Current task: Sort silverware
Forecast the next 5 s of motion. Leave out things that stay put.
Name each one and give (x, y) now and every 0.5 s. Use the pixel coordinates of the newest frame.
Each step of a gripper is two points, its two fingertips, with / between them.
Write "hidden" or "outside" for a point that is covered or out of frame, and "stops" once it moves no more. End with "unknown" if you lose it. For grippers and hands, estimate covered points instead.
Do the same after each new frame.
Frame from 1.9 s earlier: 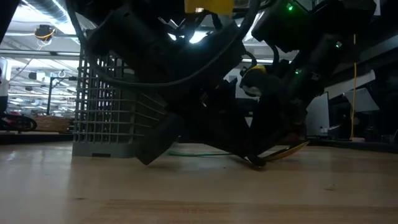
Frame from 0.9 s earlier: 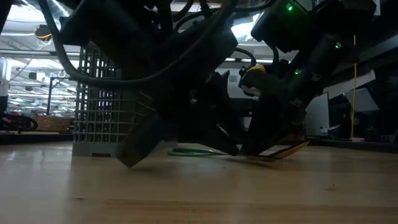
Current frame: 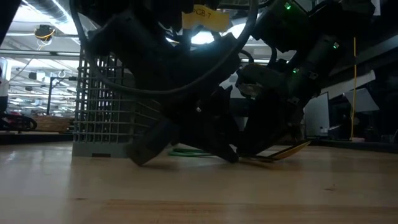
green-handled gold knife: (238, 153) (239, 152) (239, 151) (241, 148) (242, 147) (244, 145) (242, 114) (237, 65) (223, 36) (202, 19) (183, 12)
robot's left gripper: (240, 149)/(235, 159) (241, 146)/(236, 156) (243, 140)/(239, 151) (241, 142)/(240, 147) (241, 148)/(241, 148) (244, 147)/(244, 147) (256, 130)/(256, 130) (264, 59)/(264, 59) outside outside (172, 32)/(172, 32)
robot's right gripper: (241, 152)/(246, 155) (244, 153)/(248, 156) (245, 153)/(249, 157) (248, 155)/(252, 159) (248, 154)/(252, 159) (254, 140)/(257, 145) (257, 133)/(260, 138) (263, 97)/(266, 101) (276, 62)/(280, 65) (283, 65)/(286, 68) (284, 65)/(286, 68)

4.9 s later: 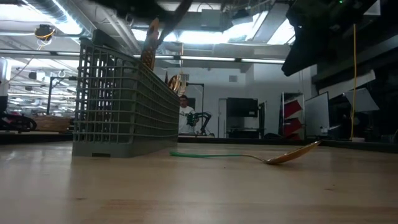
green-handled gold knife: (185, 6) (174, 36) (163, 66) (152, 95) stops
green-handled gold spoon: (248, 154) (248, 154) (248, 154) (248, 154) (248, 154) (248, 154) (246, 154) (244, 154) (248, 149) (239, 147) (220, 100)
robot's left gripper: (176, 20)/(176, 20) (168, 41)/(169, 41) (170, 21)/(171, 18) outside (124, 23)/(123, 18) (124, 25)/(123, 21) (123, 27)/(122, 23) (121, 33)/(119, 29) (120, 33)/(119, 29) (120, 34)/(119, 30) (117, 12)/(115, 6)
robot's right gripper: (283, 65)/(285, 68) (285, 65)/(288, 69) (297, 70)/(297, 76) (321, 62)/(313, 71) (344, 120)/(329, 121) (325, 119)/(314, 119) (319, 119)/(308, 118) (309, 144)/(298, 137) (306, 158)/(295, 149) (290, 147)/(289, 146) (237, 82)/(237, 82)

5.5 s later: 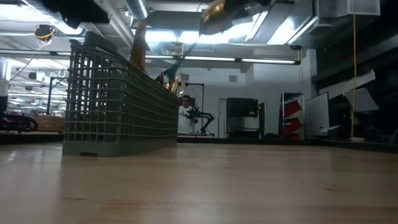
green-handled gold spoon: (198, 40) (184, 48) (171, 57) (154, 74) (145, 91) (141, 100) (143, 100) (147, 100) stops
robot's left gripper: (110, 21)/(109, 16) (108, 43)/(108, 41) (107, 46)/(107, 45) (106, 54)/(105, 53) (102, 69)/(102, 69) (102, 69)/(102, 68) (109, 54)/(109, 53) (111, 26)/(109, 22) (105, 20)/(102, 14) stops
robot's right gripper: (226, 3)/(226, 4) (194, 4)/(194, 4) (189, 6)/(190, 7) (171, 26)/(171, 27) (160, 28)/(162, 31) (161, 17)/(165, 25) outside outside outside outside outside

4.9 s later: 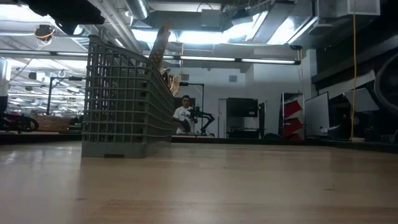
green-handled gold knife: hidden hidden hidden hidden hidden hidden hidden (392, 162) (391, 159) (390, 156) (387, 144)

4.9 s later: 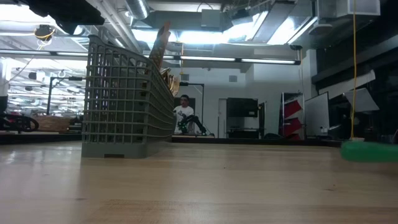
green-handled gold knife: (389, 153) (359, 83) (278, 18) (222, 29) (205, 24) (188, 20) (174, 15) (176, 11) (179, 3) (184, 8) (189, 24)
robot's left gripper: (104, 20)/(100, 15) (106, 11)/(103, 6) (107, 10)/(103, 4) outside outside (156, 19)/(158, 16) (156, 23)/(157, 20) (154, 14)/(155, 11) (151, 12)/(152, 8) stops
robot's right gripper: outside outside (297, 7)/(297, 7) (233, 29)/(233, 29) (205, 21)/(205, 21) (201, 20)/(201, 20) (183, 5)/(183, 5) outside outside outside (202, 8)/(202, 8)

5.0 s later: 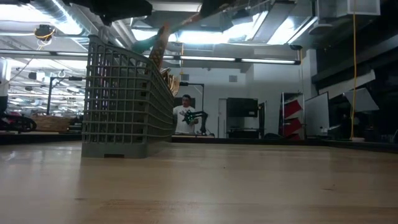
gray cutlery basket: (127, 100) (127, 100) (123, 100) (114, 101) (114, 101) (115, 101) (119, 100) (125, 100) (131, 100) (138, 99) (146, 97)
green-handled gold knife: (152, 95) (152, 95) (151, 95) (146, 95) (146, 95) (148, 95) (154, 94) (161, 94) (167, 93) (172, 93) (176, 93)
green-handled gold spoon: (147, 100) (147, 100) (145, 100) (140, 100) (140, 100) (141, 99) (146, 98) (153, 97) (159, 97) (165, 97) (171, 97)
green-handled gold knife: (188, 22) (188, 41) (175, 54) (168, 52) (168, 51) (167, 49) (173, 49) (179, 54) (180, 58) (178, 61) (172, 62)
robot's left gripper: (151, 11)/(152, 8) outside (130, 28)/(129, 25) (131, 27)/(129, 25) (106, 43)/(107, 41) (109, 70)/(111, 69) (115, 71)/(118, 70) (118, 69)/(121, 67) (128, 72)/(131, 70) (128, 75)/(132, 73) (129, 80)/(131, 78)
robot's right gripper: (202, 7)/(202, 7) (196, 31)/(196, 31) (179, 40)/(180, 40) (173, 39)/(173, 39) (175, 41)/(175, 41) (168, 36)/(168, 36) (172, 38)/(172, 38) (186, 45)/(186, 45) (187, 45)/(187, 45) (174, 38)/(175, 40) (158, 15)/(160, 20)

